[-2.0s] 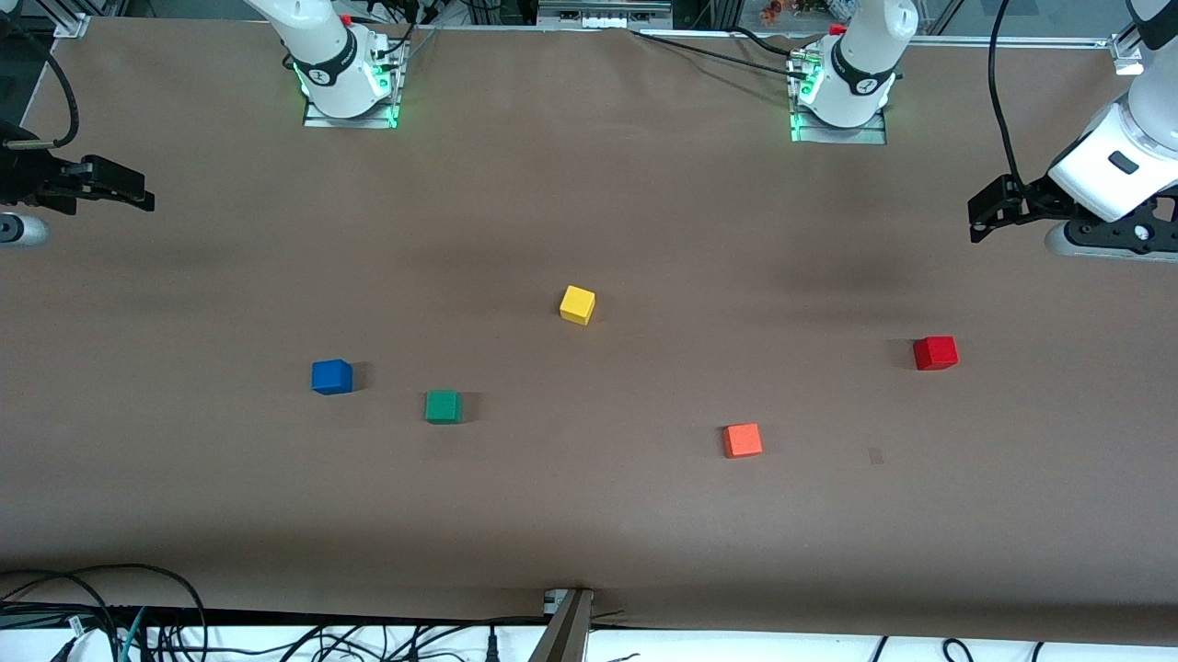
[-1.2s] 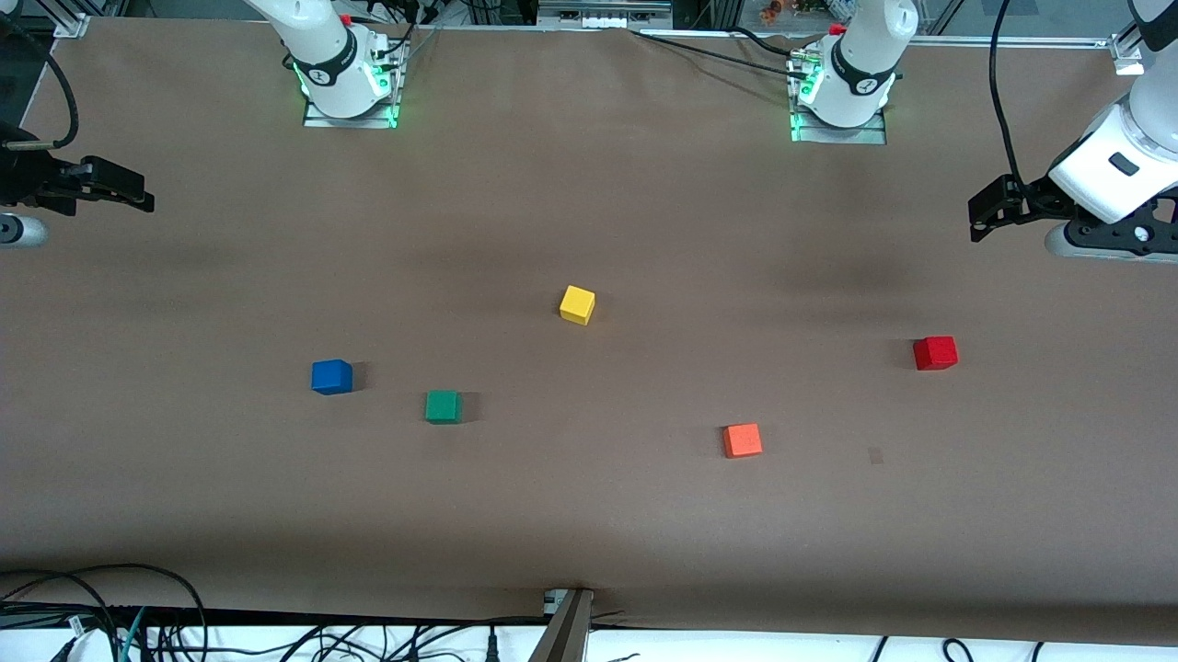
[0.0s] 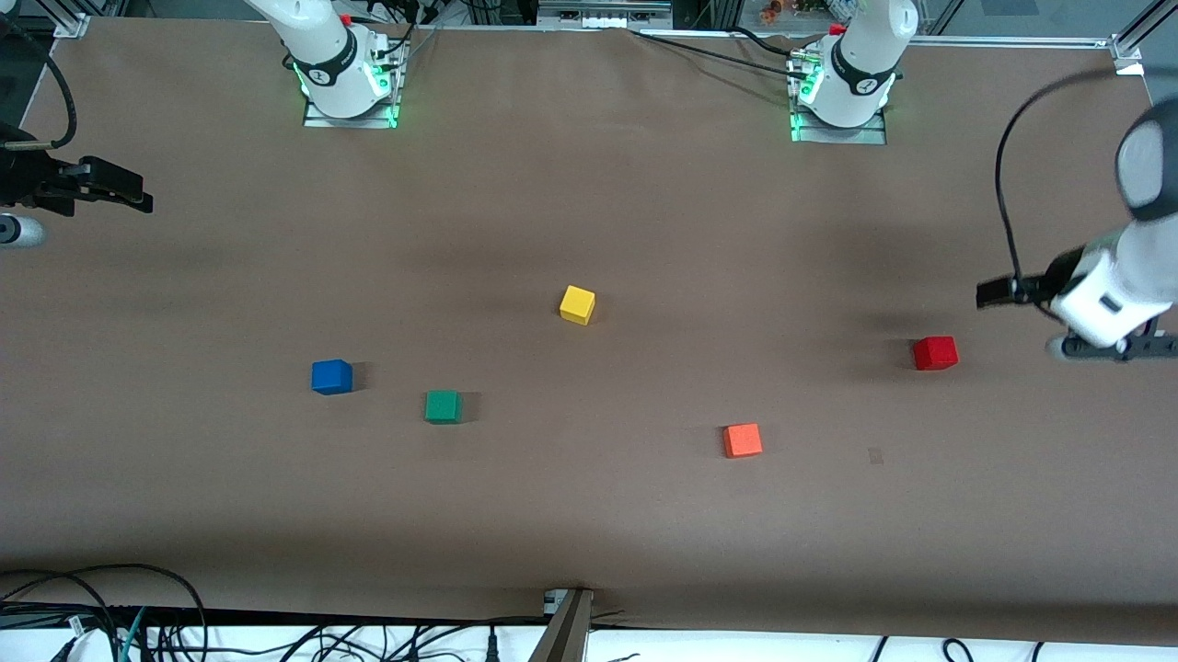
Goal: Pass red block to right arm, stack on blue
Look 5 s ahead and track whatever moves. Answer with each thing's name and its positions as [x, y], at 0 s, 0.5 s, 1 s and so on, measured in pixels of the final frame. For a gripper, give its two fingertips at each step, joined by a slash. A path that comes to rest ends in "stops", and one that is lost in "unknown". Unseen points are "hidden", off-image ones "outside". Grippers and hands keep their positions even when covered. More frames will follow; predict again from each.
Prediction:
red block: [935, 353] [935, 353] [935, 353] [928, 355] [917, 360] [906, 364] [826, 361] [731, 331] [618, 302] [573, 293] [559, 294]
robot's left gripper: [979, 303]/[1043, 302] [944, 358]/[996, 355] [908, 355]/[955, 356] [912, 354]/[939, 355] [922, 358]/[950, 364] [886, 355]/[909, 371] [809, 347]/[822, 376] [715, 312]/[719, 349] [605, 289]/[610, 327] [561, 287]/[567, 322] [543, 284]/[549, 319]
robot's right gripper: [76, 209]/[147, 206] [75, 210]/[146, 208] [74, 215]/[145, 212] [76, 219]/[146, 216] [89, 233]/[158, 230] [103, 240]/[171, 237] [200, 263]/[253, 254] [335, 289]/[360, 283] [452, 303]/[468, 301] [504, 304]/[516, 297] [516, 305]/[526, 296]

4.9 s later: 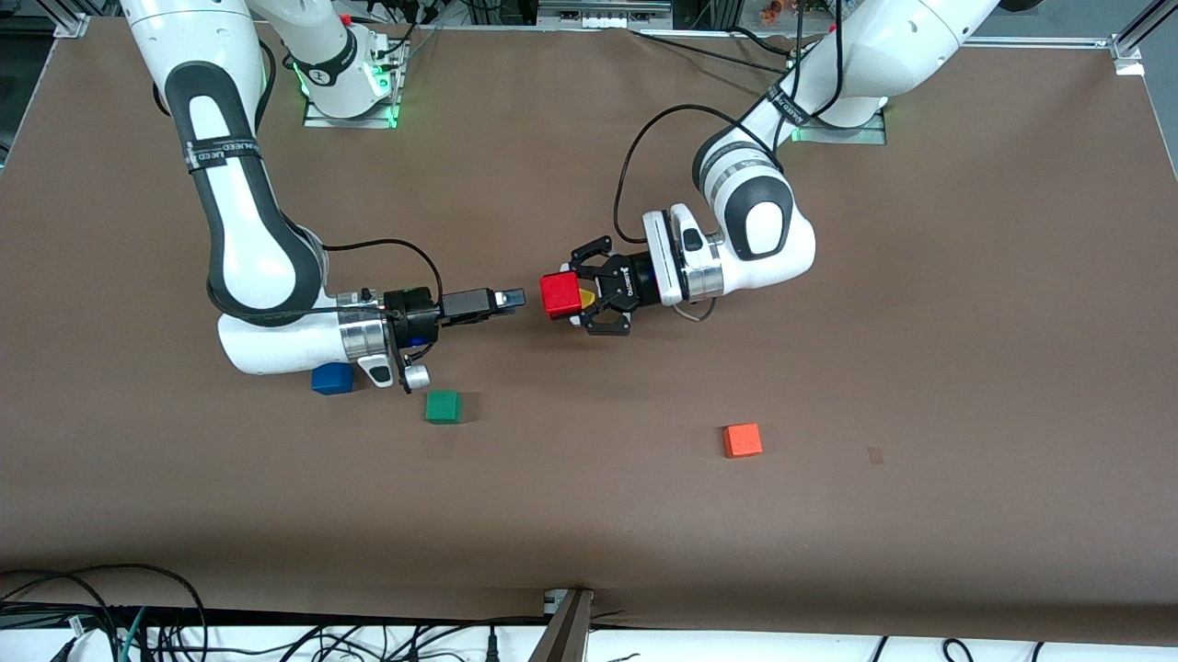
red block: [561, 294] [554, 292] [554, 292] [554, 292] [551, 297] [508, 326] [424, 363] [350, 381] [316, 381] [318, 374] [318, 372]
robot's left gripper: [544, 284]/[551, 318] [536, 282]/[543, 317] [535, 283]/[542, 318] [535, 284]/[542, 318] [537, 277]/[548, 328] [569, 297]/[588, 361] [584, 296]/[600, 361] [659, 308]/[670, 371] [744, 298]/[757, 353] [827, 298]/[865, 345] [928, 308]/[997, 348]
robot's right gripper: [513, 305]/[522, 297] [520, 304]/[528, 292] [534, 303]/[541, 291] [553, 299]/[558, 290] [553, 300]/[558, 291] [509, 327]/[516, 319] [418, 370]/[437, 360] [328, 387]/[356, 376] [297, 384]/[326, 376] [303, 374]/[332, 369] [300, 371]/[329, 367]

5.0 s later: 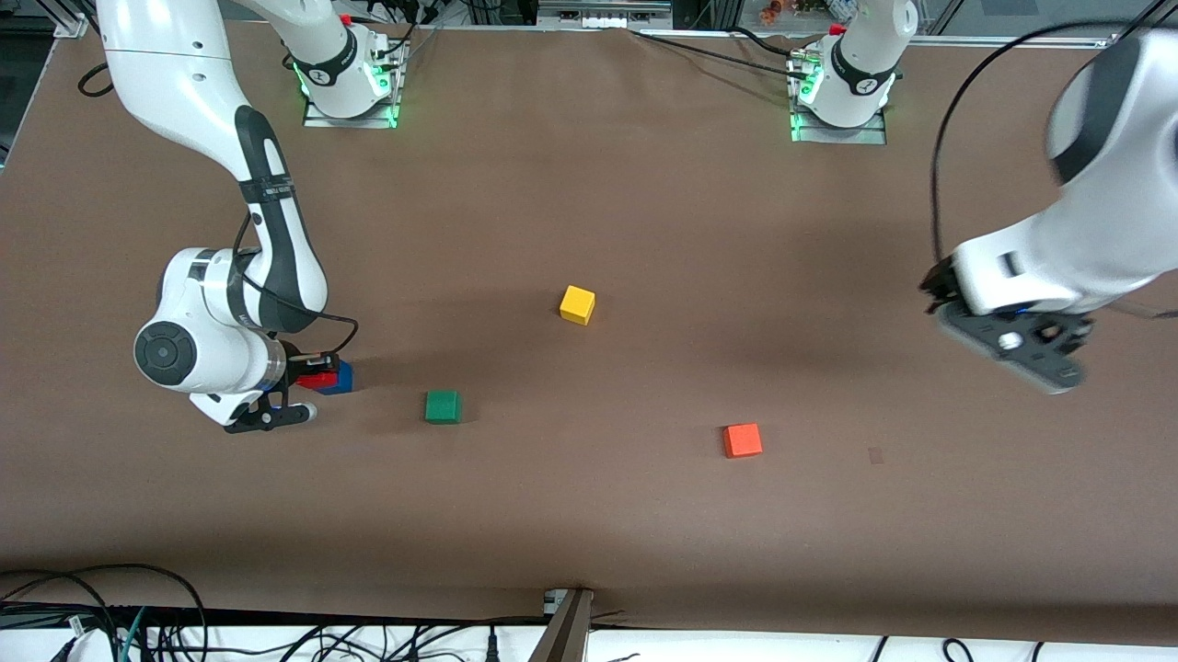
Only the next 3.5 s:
robot's left gripper: [932, 307]/[1002, 347] [1015, 284]/[1100, 313] [991, 264]/[1070, 281] [969, 239]/[1047, 250] [971, 228]/[1049, 239] stops
robot's right gripper: [300, 371]/[329, 367] [305, 370]/[334, 366] [280, 375]/[329, 370] [234, 366]/[290, 361] [181, 317]/[243, 312] [144, 243]/[213, 245] [107, 196]/[181, 197] [86, 166]/[161, 169]

